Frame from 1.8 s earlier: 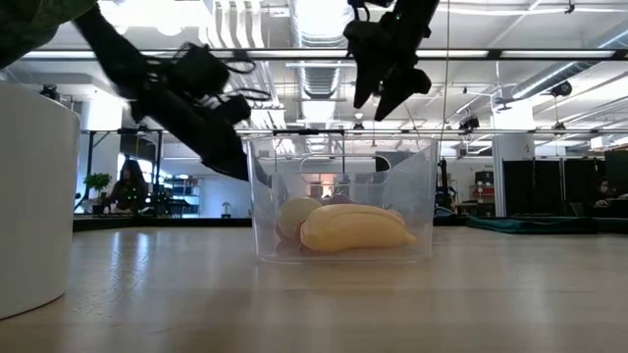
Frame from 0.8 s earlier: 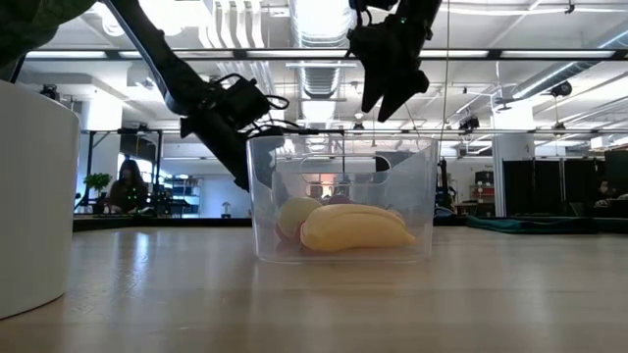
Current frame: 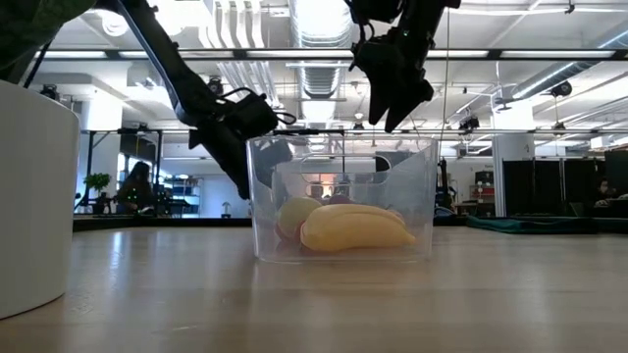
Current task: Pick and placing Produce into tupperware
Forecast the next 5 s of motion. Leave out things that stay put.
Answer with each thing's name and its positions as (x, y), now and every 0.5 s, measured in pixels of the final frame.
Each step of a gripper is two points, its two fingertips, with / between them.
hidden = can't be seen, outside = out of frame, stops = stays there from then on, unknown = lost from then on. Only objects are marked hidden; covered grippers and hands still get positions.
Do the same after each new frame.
peach-colored toy produce: hidden hidden hidden (295, 131) (305, 134) (322, 179) (328, 195) stops
robot's left gripper: (290, 221)/(291, 224) (294, 224)/(294, 225) (284, 223)/(284, 223) (302, 102)/(299, 92) (313, 130)/(311, 118) (308, 168)/(316, 153) (271, 150)/(284, 126) (212, 118)/(219, 99) (167, 159)/(172, 145) (162, 164)/(164, 152) (164, 166)/(166, 156)
robot's right gripper: (373, 125)/(387, 132) (373, 126)/(387, 132) (373, 126)/(387, 132) (373, 126)/(388, 133) (385, 104)/(398, 110) (415, 92)/(427, 103) (385, 108)/(393, 122) (343, 171)/(352, 180) (324, 201)/(330, 206) (311, 213)/(318, 217) (320, 213)/(326, 216)

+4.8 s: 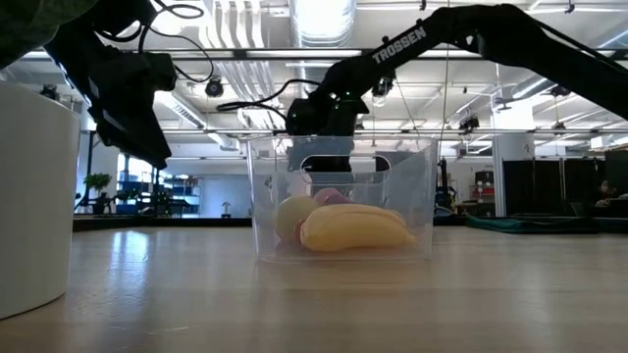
robot's left gripper: (163, 165)/(166, 155) (164, 166)/(166, 157) (197, 161)/(199, 154) (272, 186)/(280, 180) (308, 214)/(319, 210) (309, 202)/(321, 200) (303, 211)/(313, 209) (311, 220)/(317, 220) (309, 229)/(313, 230) (313, 221)/(314, 221) (298, 93)/(296, 86)
robot's right gripper: (317, 214)/(324, 218) (319, 210)/(324, 212) (313, 191)/(321, 197) (350, 102)/(359, 108) (396, 97)/(405, 103) (401, 110)/(410, 114) (400, 110)/(409, 114) (399, 110)/(408, 114) (401, 112)/(411, 116) (401, 111)/(410, 116) (409, 127)/(417, 131)

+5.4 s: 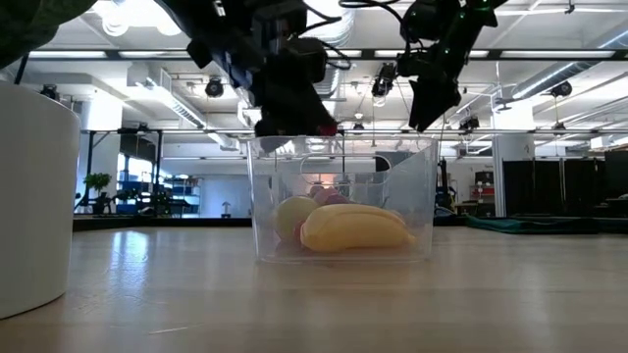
robot's left gripper: (326, 134)/(327, 125) (297, 132)/(306, 99) (231, 73)/(242, 44) (213, 114)/(214, 95) (206, 140)/(201, 132) (191, 140)/(191, 127) (161, 145)/(165, 130) (148, 155)/(155, 138) (147, 155)/(152, 145) (139, 159)/(142, 143) (165, 102)/(164, 89)
robot's right gripper: (411, 128)/(418, 132) (395, 118)/(400, 131) (338, 163)/(339, 176) (296, 178)/(304, 187) (293, 180)/(302, 187) (290, 182)/(302, 189) (297, 188)/(302, 191) (296, 204)/(295, 203) (294, 212)/(290, 210) (286, 208)/(283, 205) (287, 210)/(282, 205)

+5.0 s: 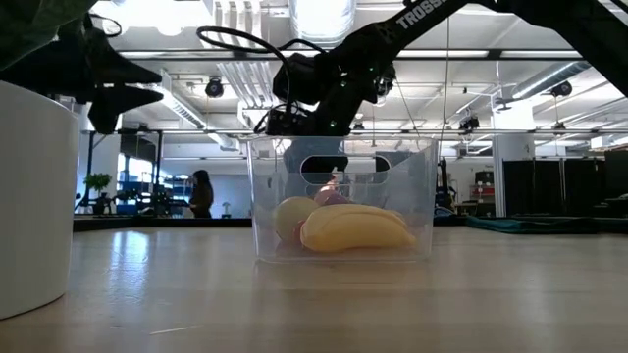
robot's left gripper: (165, 102)/(164, 89) (166, 122)/(163, 107) (167, 122)/(164, 106) (167, 125)/(165, 109) (167, 126)/(165, 110) (166, 127)/(164, 111) stops
robot's right gripper: (287, 210)/(282, 205) (286, 209)/(281, 205) (290, 191)/(294, 194) (281, 203)/(299, 212) (257, 200)/(283, 210) (265, 209)/(291, 213) (266, 215)/(291, 218) (270, 222)/(295, 224) (272, 223)/(289, 225) stops

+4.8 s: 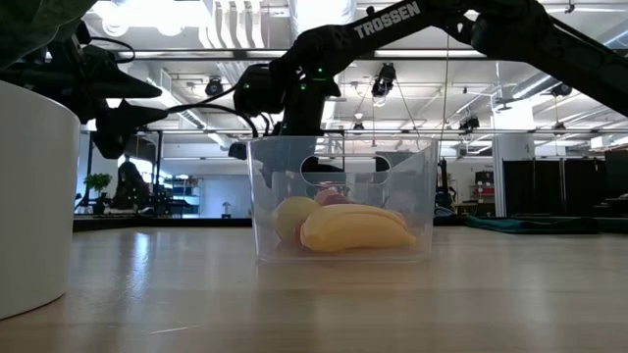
toy watermelon slice: hidden hidden (334, 84) (347, 114) (361, 199) stops
robot's right gripper: (273, 222)/(287, 223) (276, 198)/(289, 201) (326, 103)/(337, 109) (334, 98)/(347, 108) (320, 58)/(338, 73) outside outside outside/(437, 22) (526, 7)/(505, 44) (530, 128)/(524, 154) (523, 91)/(519, 121)

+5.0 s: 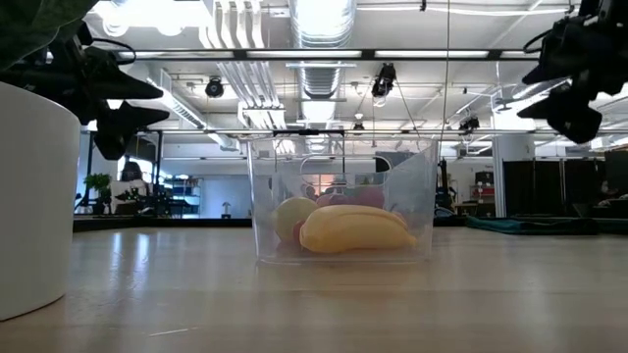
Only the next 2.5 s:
robot's right gripper: (523, 91)/(519, 121) (523, 37)/(516, 72) outside/(521, 25) outside (522, 65)/(516, 97) (530, 150)/(528, 173)

